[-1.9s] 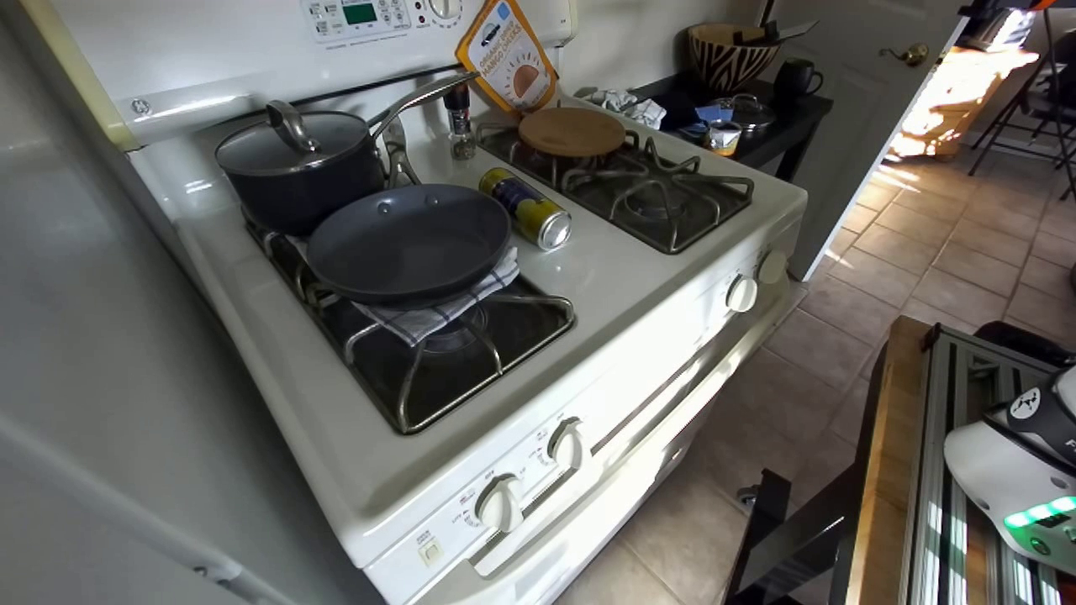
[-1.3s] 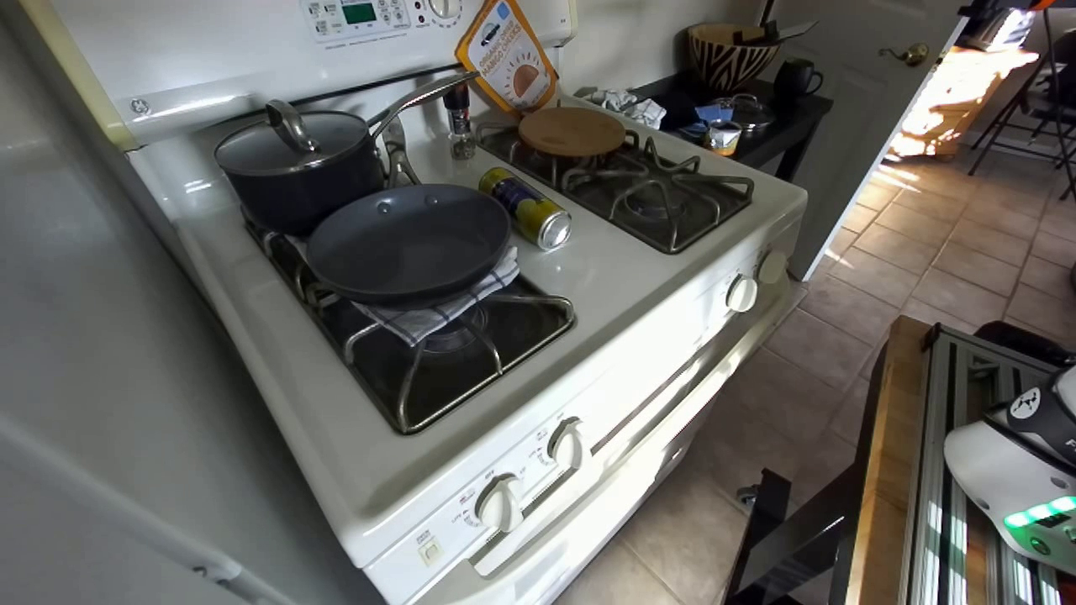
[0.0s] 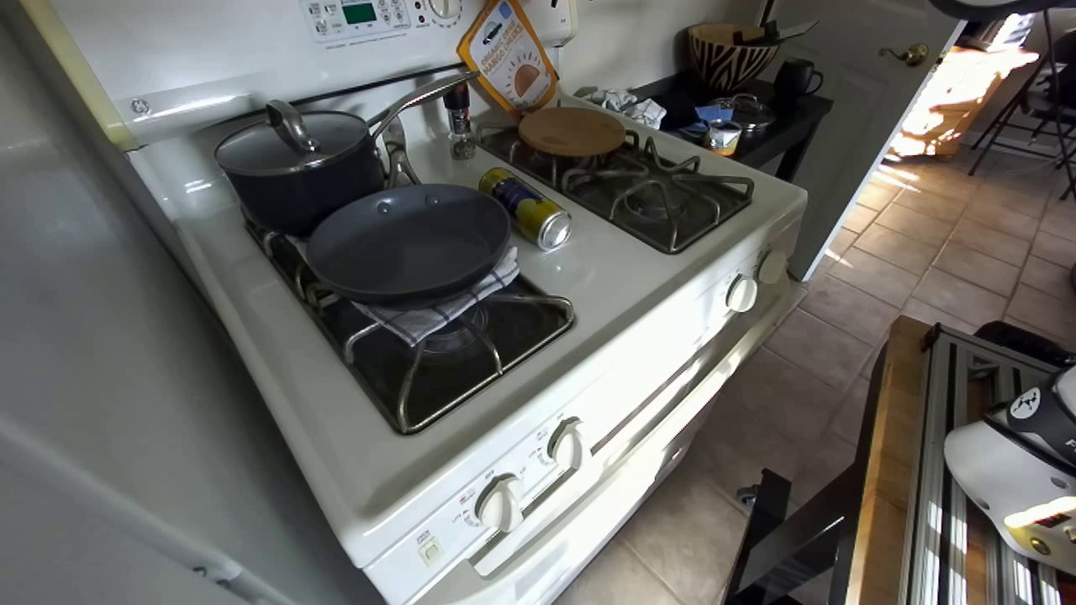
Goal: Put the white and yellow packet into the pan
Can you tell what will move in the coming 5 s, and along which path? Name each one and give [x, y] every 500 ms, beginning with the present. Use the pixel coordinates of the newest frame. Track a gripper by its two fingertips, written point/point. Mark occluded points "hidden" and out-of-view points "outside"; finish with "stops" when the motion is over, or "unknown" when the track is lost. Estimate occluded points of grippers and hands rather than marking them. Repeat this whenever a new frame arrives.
white and yellow packet: [508, 59] [508, 59] [508, 59] [509, 59] [525, 62] [528, 62] [530, 63] [532, 65] stops
black robot gripper: outside outside outside outside outside outside outside [499, 20]/[553, 8] [498, 43]/[556, 26] [503, 59]/[554, 44] [518, 58]/[544, 50]

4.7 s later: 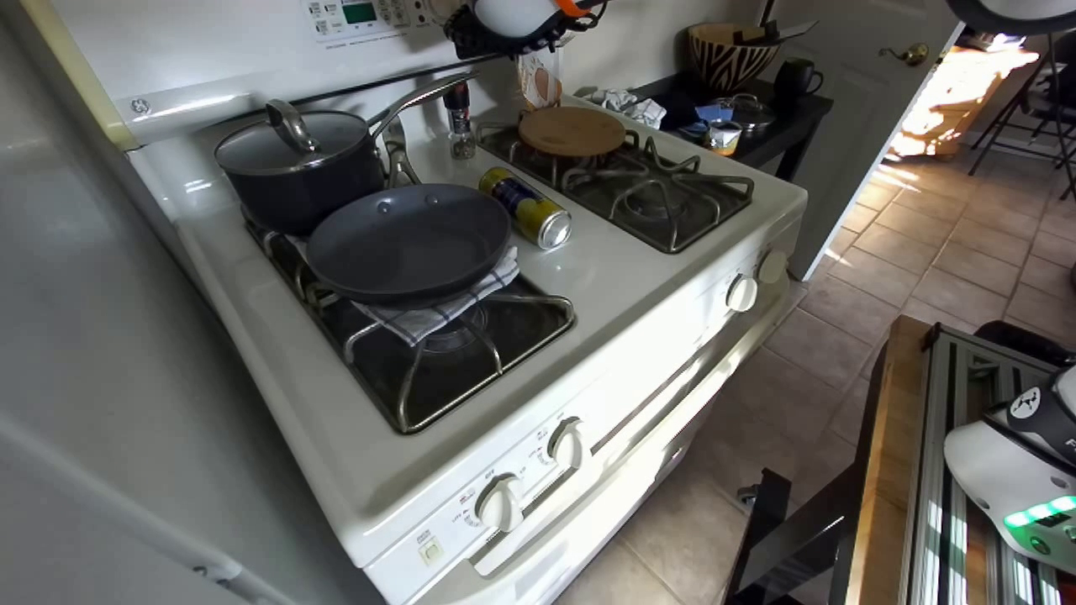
white and yellow packet: [536, 69] [540, 68] [540, 60] [534, 14] [515, 5] [492, 4] [456, 7] [399, 34] [414, 83] [418, 116] [421, 143]
black robot gripper: [506, 64]/[553, 50] [526, 53]/[536, 50] [526, 45]/[535, 44] outside outside outside outside outside outside outside [399, 84]/[408, 77]

